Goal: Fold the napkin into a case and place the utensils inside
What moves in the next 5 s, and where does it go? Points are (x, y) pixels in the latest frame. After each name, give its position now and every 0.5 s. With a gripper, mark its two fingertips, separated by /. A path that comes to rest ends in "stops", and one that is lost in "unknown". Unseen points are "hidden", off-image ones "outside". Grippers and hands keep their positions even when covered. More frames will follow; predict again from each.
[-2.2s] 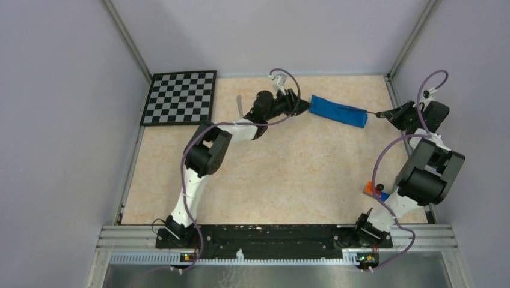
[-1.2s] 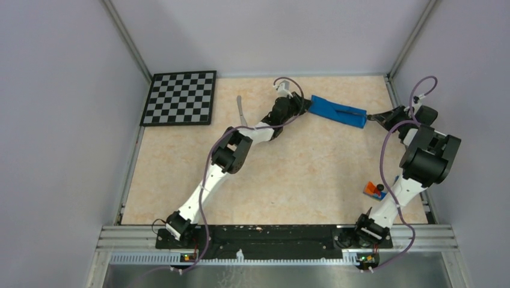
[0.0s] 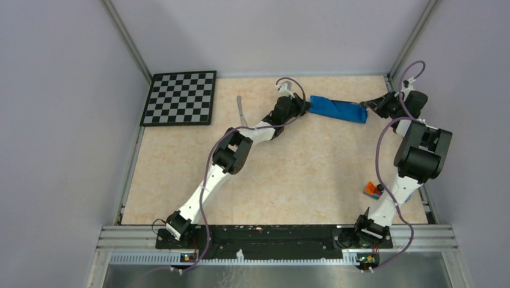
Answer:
metal table knife: (242, 115) (242, 115) (242, 115) (242, 115) (242, 115) (242, 139) (242, 163) (244, 181) (248, 185) (251, 188) (252, 188)
robot's left gripper: (311, 104)/(311, 104) (310, 104)/(310, 104) (309, 106)/(311, 105) (276, 100)/(290, 99) (234, 113)/(249, 111) (240, 110)/(243, 110) (240, 134)/(241, 134) (240, 176)/(241, 175) (242, 180)/(244, 177) (240, 184)/(250, 174) (251, 184)/(251, 184)
robot's right gripper: (365, 103)/(365, 103) (354, 107)/(354, 107) (355, 104)/(360, 108) (360, 95)/(374, 103) (297, 127)/(310, 130) (298, 129)/(312, 132) (286, 150)/(300, 151) (277, 182)/(289, 181) (267, 190)/(276, 188) (269, 186)/(278, 184) (270, 184)/(279, 182)

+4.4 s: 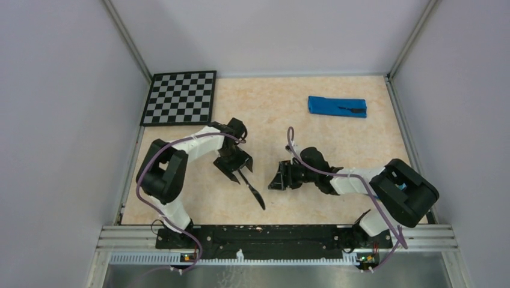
metal table knife: (251, 188) (252, 188) (253, 188) (247, 196) stops
robot's left gripper: (239, 182)/(250, 172) (250, 184)/(250, 184) (249, 183)/(249, 183) (240, 185)/(252, 172) (238, 196)/(246, 190) (243, 196)/(246, 194) (243, 191)/(243, 191) (234, 190)/(244, 181) (234, 197)/(242, 191) (241, 195)/(243, 193) (241, 192)/(241, 192)
robot's right gripper: (268, 186)/(277, 185) (270, 184)/(279, 182) (273, 189)/(284, 186) (270, 188)/(279, 185) (272, 184)/(281, 181) (273, 183)/(282, 180) (270, 194)/(280, 191) (260, 199)/(269, 195) stops

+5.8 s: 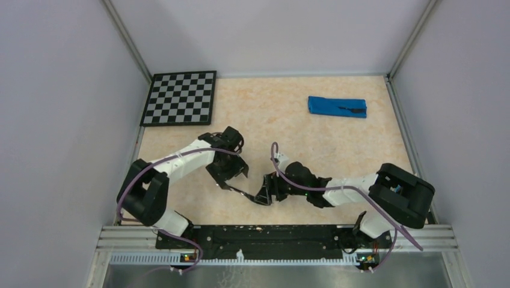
metal table knife: (243, 193) (243, 193) (243, 193) (242, 194) (251, 191) (270, 183) stops
robot's left gripper: (231, 188)/(245, 177) (182, 163)/(200, 147) (150, 150)/(169, 133) (141, 152)/(162, 136) (147, 153)/(167, 138) (179, 166)/(196, 152) (214, 189)/(224, 172) (215, 190)/(225, 171) (200, 189)/(212, 171) (195, 187)/(208, 170) (194, 188)/(208, 170)
robot's right gripper: (255, 198)/(266, 192) (247, 192)/(256, 180) (235, 196)/(243, 185) (236, 193)/(239, 188) (238, 192)/(239, 192) (263, 180)/(263, 179) (260, 176)/(263, 173) (256, 181)/(269, 170) (259, 185)/(268, 175) (264, 185)/(268, 180) (268, 180)/(268, 179)

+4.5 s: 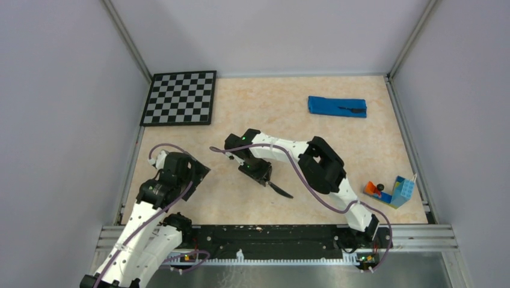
metal table knife: (269, 184) (269, 181) (269, 178) (268, 179) (266, 180) (266, 180) (263, 169) (260, 164) stops
robot's left gripper: (195, 187)/(208, 170) (194, 188)/(208, 170) (206, 187)/(217, 169) (231, 185)/(237, 171) (243, 177)/(249, 167) (253, 160)/(254, 158) (252, 156)/(252, 156) (241, 152)/(241, 152) (245, 157)/(245, 157) stops
robot's right gripper: (265, 185)/(268, 180) (268, 179)/(268, 179) (266, 175)/(266, 174) (264, 176)/(265, 176) (262, 176)/(262, 176) (260, 176)/(261, 175) (265, 177)/(274, 168) (296, 170)/(306, 157) (275, 174)/(280, 163) (270, 169)/(272, 162) (267, 167)/(267, 167)

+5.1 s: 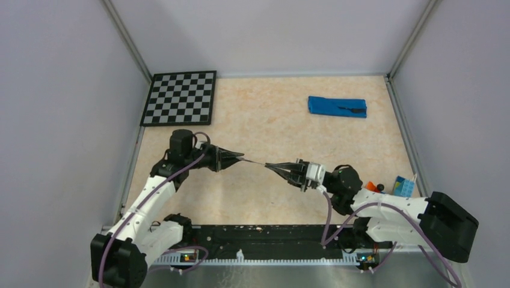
metal table knife: (259, 163) (302, 135) (339, 119) (361, 109) (373, 101) (371, 101) (366, 101) (364, 102) (363, 106) (358, 107) (355, 107)
robot's left gripper: (244, 157)/(244, 154) (238, 149)/(243, 128) (278, 135)/(292, 128) (305, 119)/(313, 120) (312, 108)/(318, 107) (307, 109)/(313, 105) stops
robot's right gripper: (266, 163)/(266, 162) (306, 122)/(306, 122) (349, 113)/(349, 113) (380, 97)/(380, 97) (387, 96)/(387, 96) (386, 95)/(386, 95) (380, 95)/(380, 95) (376, 100)/(376, 100) (371, 105)/(371, 105) (362, 107)/(362, 107) (352, 107)/(352, 107)

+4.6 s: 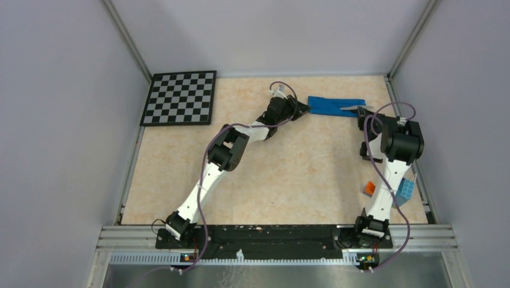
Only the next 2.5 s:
robot's left gripper: (309, 109)/(311, 108) (309, 109)/(311, 108) (309, 109)/(311, 107) (308, 110)/(311, 107) (293, 123)/(302, 117) (271, 102)/(285, 103)
robot's right gripper: (359, 107)/(359, 107) (351, 108)/(351, 108) (349, 104)/(349, 112) (349, 108)/(356, 120) (349, 96)/(367, 104) (331, 101)/(350, 101)

